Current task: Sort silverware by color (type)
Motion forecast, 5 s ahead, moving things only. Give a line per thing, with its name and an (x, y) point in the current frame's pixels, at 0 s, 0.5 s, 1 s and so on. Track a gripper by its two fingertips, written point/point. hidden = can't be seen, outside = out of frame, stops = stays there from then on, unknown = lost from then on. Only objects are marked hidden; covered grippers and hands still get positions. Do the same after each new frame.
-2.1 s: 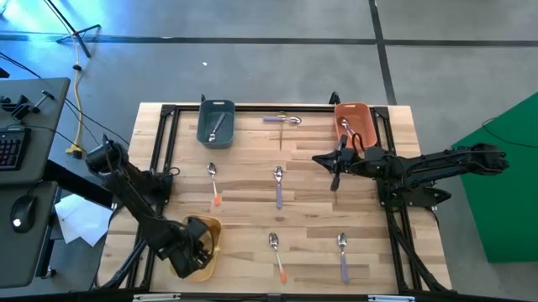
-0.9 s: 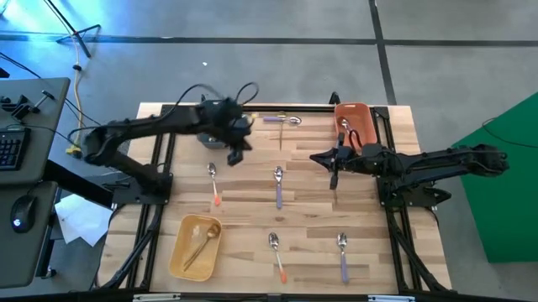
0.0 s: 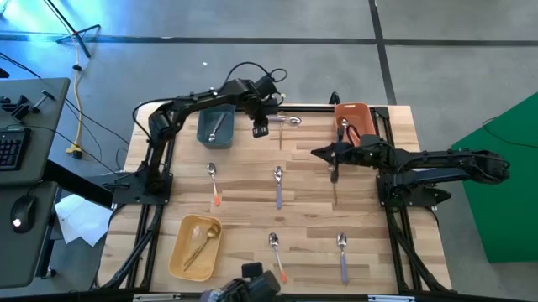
purple-handled spoon: (283, 120) (283, 120) (283, 120) (283, 120) (286, 115) (288, 108) (273, 104) (230, 106) (220, 112) (213, 119) (215, 124)
robot's left gripper: (265, 121)/(266, 125) (270, 113)/(270, 119) (267, 113)/(267, 118) (265, 116)/(265, 122) (265, 118)/(265, 121) (267, 114)/(267, 116) (258, 105)/(258, 107) (216, 123)/(218, 124) (205, 130)/(207, 131) stops

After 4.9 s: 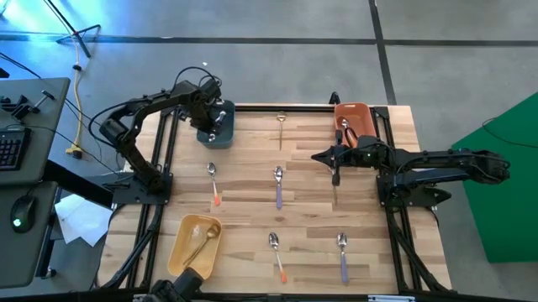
gold spoon: (334, 184) (334, 184) (334, 184) (334, 184) (334, 184) (334, 184) (332, 182) (309, 167) (282, 151) stops
robot's left gripper: (205, 132)/(208, 133) (202, 118)/(209, 122) (237, 118)/(240, 121) (236, 128)/(237, 130) (236, 128)/(237, 131) (236, 128)/(237, 130) (236, 126)/(236, 128) (241, 135)/(241, 138) (266, 145)/(266, 154) (286, 149)/(285, 157) (286, 151)/(286, 152)
robot's right gripper: (311, 157)/(311, 157) (311, 156)/(311, 156) (314, 148)/(314, 148) (326, 161)/(329, 158) (334, 176)/(340, 174) (331, 176)/(337, 174) (330, 174)/(331, 174) (300, 156)/(300, 156) (278, 147)/(278, 147) stops

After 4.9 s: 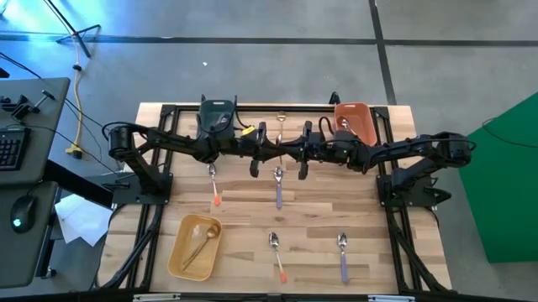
gold spoon: (279, 151) (272, 155) (240, 174) (204, 232) hidden (200, 243) stops
robot's left gripper: (286, 151)/(286, 152) (278, 156)/(278, 156) (242, 180)/(242, 180) (208, 222)/(208, 222) (201, 243)/(201, 243) (200, 244)/(201, 244) (198, 245)/(200, 247) (199, 247)/(202, 252) (233, 213)/(233, 214) (255, 181)/(255, 181) (251, 164)/(251, 164)
robot's right gripper: (277, 146)/(277, 146) (288, 133)/(291, 126) (300, 131)/(301, 131) (304, 119)/(304, 119) (305, 116)/(305, 116) (305, 117)/(305, 117) (304, 119)/(304, 119) (301, 130)/(301, 130) (298, 153)/(298, 153) stops

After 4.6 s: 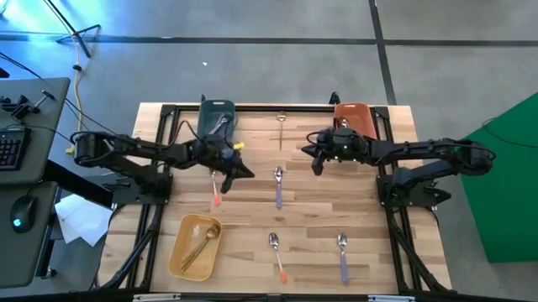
orange-handled spoon: (214, 183) (214, 183) (214, 183) (214, 183) (214, 183) (214, 183) (214, 183) (212, 182) (220, 173) (245, 149) (257, 129)
robot's left gripper: (255, 177)/(255, 177) (250, 163)/(250, 163) (247, 156)/(247, 156) (249, 148)/(249, 148) (252, 142)/(252, 142) (224, 162)/(224, 162) (215, 181)/(217, 181) (210, 179)/(216, 180) (222, 173)/(222, 174) (253, 140)/(253, 140) (259, 125)/(259, 125)
robot's right gripper: (302, 149)/(302, 149) (300, 154)/(301, 153) (296, 146)/(298, 144) (289, 138)/(289, 138) (282, 135)/(282, 135) (278, 125)/(278, 125) (279, 125)/(279, 125) (279, 125)/(279, 125) (278, 127)/(278, 127) (275, 130)/(275, 130) (259, 141)/(259, 135)

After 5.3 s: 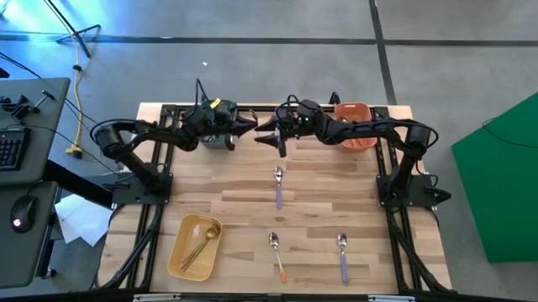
orange-handled spoon: (256, 126) (256, 126) (257, 128) (260, 127) (294, 120) (337, 115) (343, 122) (350, 130) stops
robot's left gripper: (258, 125)/(258, 125) (257, 123)/(257, 123) (260, 127)/(260, 127) (259, 126)/(259, 126) (261, 126)/(260, 131) (261, 127)/(261, 132) stops
robot's right gripper: (255, 138)/(255, 130) (261, 132)/(262, 125) (257, 132)/(258, 124) (257, 132)/(257, 132) (285, 124)/(285, 124) (347, 121)/(347, 121) (353, 130)/(354, 130) (352, 133)/(355, 132) (308, 130)/(312, 126) (284, 162)/(287, 158) (279, 170)/(281, 166)

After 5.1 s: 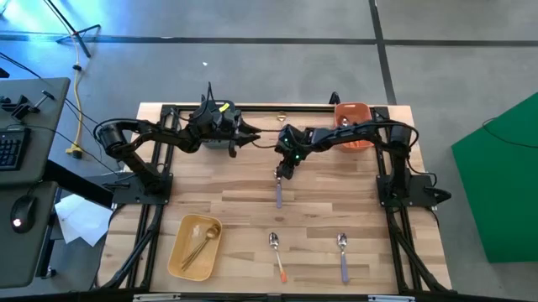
purple-handled spoon: (278, 187) (278, 190) (279, 167) (274, 143) (269, 135) (261, 133) (244, 130) (227, 126) (216, 126) stops
robot's left gripper: (261, 131)/(261, 136) (261, 131)/(261, 136) (261, 130)/(261, 136) (265, 132)/(264, 141) (275, 134)/(275, 138) (268, 126)/(269, 126) (224, 113)/(224, 113) (218, 124)/(218, 125) (218, 122)/(221, 124) (221, 110)/(226, 114) (238, 131)/(240, 136)
robot's right gripper: (277, 172)/(280, 167) (275, 173)/(275, 172) (272, 152)/(272, 152) (275, 119)/(275, 119) (272, 118)/(272, 118) (279, 112)/(281, 106) (307, 103)/(308, 102) (307, 115)/(307, 115) (306, 116)/(306, 116) (307, 135)/(307, 135) (322, 191)/(322, 191)

